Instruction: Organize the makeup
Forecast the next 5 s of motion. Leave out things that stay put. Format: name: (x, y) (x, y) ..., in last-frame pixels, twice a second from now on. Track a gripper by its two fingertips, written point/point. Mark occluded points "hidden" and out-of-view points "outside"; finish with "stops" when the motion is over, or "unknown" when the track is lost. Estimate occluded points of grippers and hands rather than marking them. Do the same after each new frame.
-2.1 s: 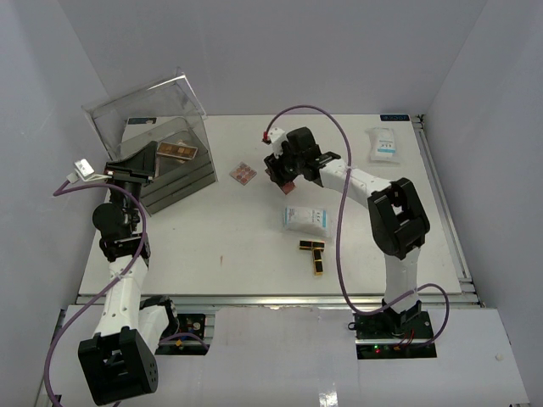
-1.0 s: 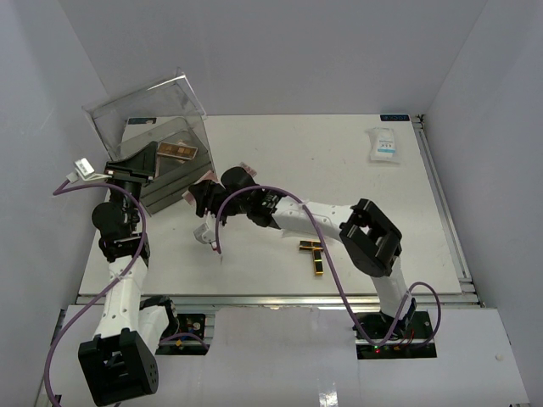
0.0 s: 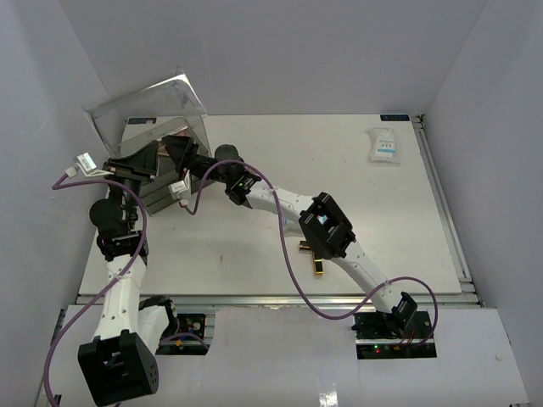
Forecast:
small square eyeshadow palette: hidden (243, 174) hidden hidden hidden (243, 174) (243, 174) (244, 175) (243, 177) (235, 181) (241, 185)
robot's left gripper: (152, 142)/(155, 140) (153, 143)/(156, 141) (152, 142)/(155, 140) (152, 141)/(155, 139) (152, 141)/(155, 139) (151, 140)/(154, 139) (152, 143)/(155, 141) (165, 167)/(167, 164) (173, 182)/(174, 177) (172, 187)/(174, 179) (180, 192)/(182, 184)
robot's right gripper: (165, 147)/(163, 138) (171, 154)/(170, 134) (177, 174)/(174, 152) (207, 197)/(199, 168) (253, 170)/(265, 155) (238, 177)/(255, 165) (239, 177)/(256, 165) (235, 182)/(251, 169) (232, 184)/(249, 174) stops

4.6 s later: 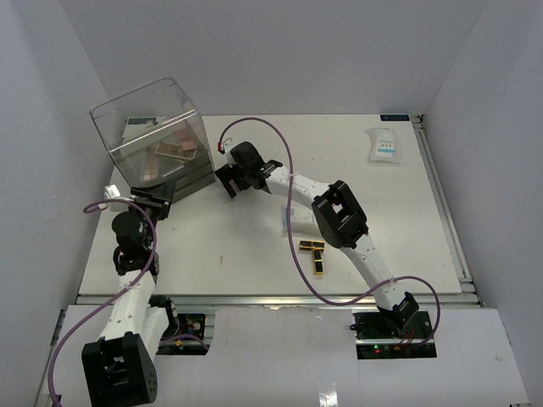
small square eyeshadow palette: (232, 183) (244, 186) (255, 180) (262, 178) (266, 181) (266, 181) (265, 181) (264, 183) (262, 185) stops
robot's left gripper: (172, 187)/(174, 179) (186, 193)/(187, 184) (189, 196)/(189, 196) (180, 188)/(180, 183) (170, 181)/(170, 175) (164, 178)/(163, 172) (164, 171)/(164, 170) (165, 174)/(164, 173) stops
robot's right gripper: (229, 189)/(248, 175) (234, 188)/(248, 177) (257, 182)/(271, 170) (263, 189)/(276, 178) (265, 188)/(278, 178) (265, 190)/(277, 179) (265, 190)/(277, 179) (264, 192)/(275, 181) (262, 195)/(273, 184) (262, 195)/(273, 184) (258, 199)/(268, 186)

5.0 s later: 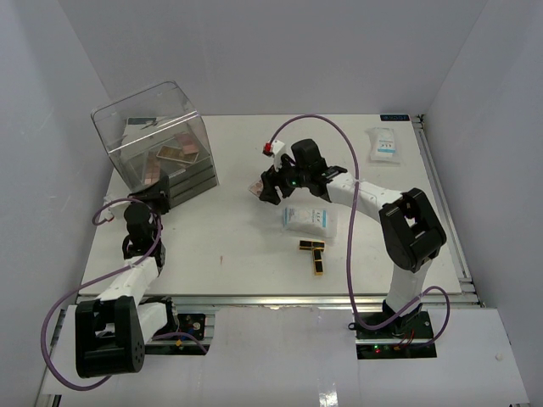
small square eyeshadow palette: (260, 188) (231, 181) (206, 178) (192, 174) (175, 155) (176, 152) (173, 154) (170, 157) (168, 161) stops
robot's left gripper: (166, 178)/(166, 177) (163, 167)/(163, 166) (158, 156)/(158, 156) (157, 153)/(157, 153) (158, 152)/(158, 152) (159, 152)/(159, 152) (159, 152)/(159, 152) (159, 152)/(159, 152) (159, 152)/(159, 151) (158, 152)/(158, 152) (170, 184)/(168, 174)
robot's right gripper: (259, 198)/(270, 185) (235, 215)/(234, 194) (216, 188)/(211, 170) (200, 182)/(194, 168) (179, 157)/(175, 146) (182, 149)/(176, 141) (182, 150)/(173, 143) (182, 151)/(170, 142) (182, 153)/(170, 144) (205, 197)/(193, 189) (242, 200)/(229, 181)

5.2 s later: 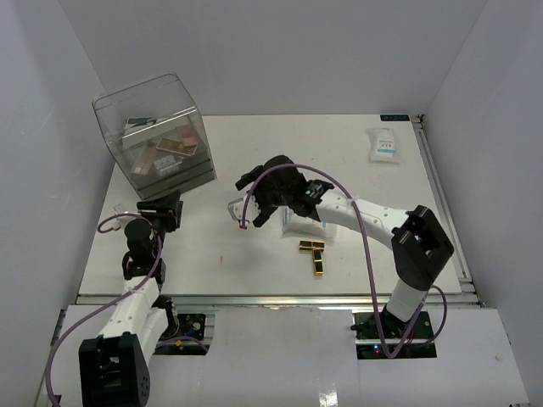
robot's left gripper: (180, 201)/(178, 190) (186, 204)/(185, 197) (179, 181)/(179, 175) (177, 180)/(177, 175) (175, 175)/(175, 174) (183, 193)/(182, 192) (187, 201)/(186, 200) (190, 206)/(190, 204) (194, 213)/(192, 200) (191, 215)/(195, 203) (183, 203)/(194, 195)
robot's right gripper: (253, 200)/(242, 177) (283, 206)/(283, 187) (300, 202)/(302, 185) (303, 202)/(305, 186) (304, 201)/(306, 184) (305, 201)/(307, 185) (305, 200)/(308, 184) (307, 198)/(311, 183) (308, 202)/(312, 186) (303, 224)/(308, 201) (299, 236)/(301, 215)

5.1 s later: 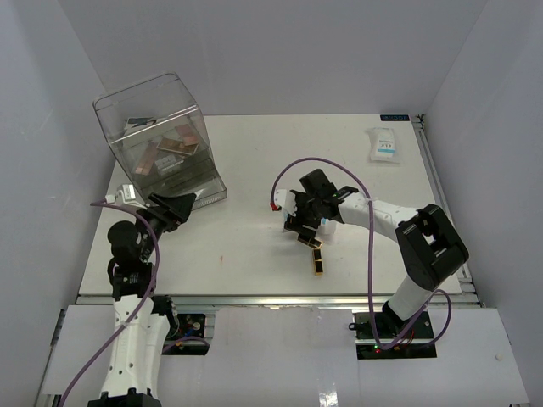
white cotton pad pack: (309, 221) (307, 218) (303, 214) (283, 199) (209, 161) (189, 167) (194, 171) stops
robot's left gripper: (181, 201)/(193, 194) (173, 203)/(190, 196) (171, 209)/(190, 203) (165, 204)/(184, 196) (139, 197)/(158, 186) (130, 205)/(148, 192) (131, 210)/(149, 197) (132, 210)/(150, 197) stops
robot's right gripper: (299, 232)/(302, 213) (301, 227)/(304, 209) (294, 216)/(296, 209) (280, 203)/(280, 202) (200, 162)/(200, 162) (183, 160)/(183, 160) (191, 160)/(191, 160) (197, 172)/(205, 165) (174, 187)/(188, 165) (204, 154)/(209, 145) (198, 168)/(204, 160)

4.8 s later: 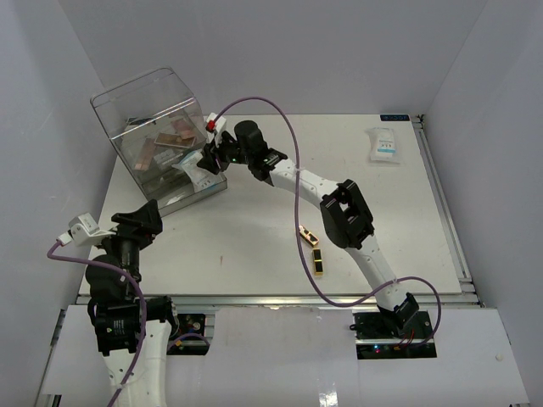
white cotton pad pack: (198, 170) (196, 170) (195, 172) (194, 173) (196, 174) (197, 176) (198, 176) (197, 175) (194, 176) (191, 177) (180, 183)
robot's right gripper: (198, 164)/(203, 155) (198, 169)/(204, 162) (196, 170)/(200, 162) (185, 163)/(190, 154) (189, 169)/(194, 160) (190, 172)/(196, 160) (189, 165)/(199, 150) (196, 170)/(208, 158) (196, 178)/(207, 168) (194, 180)/(201, 174) (181, 188)/(187, 183)

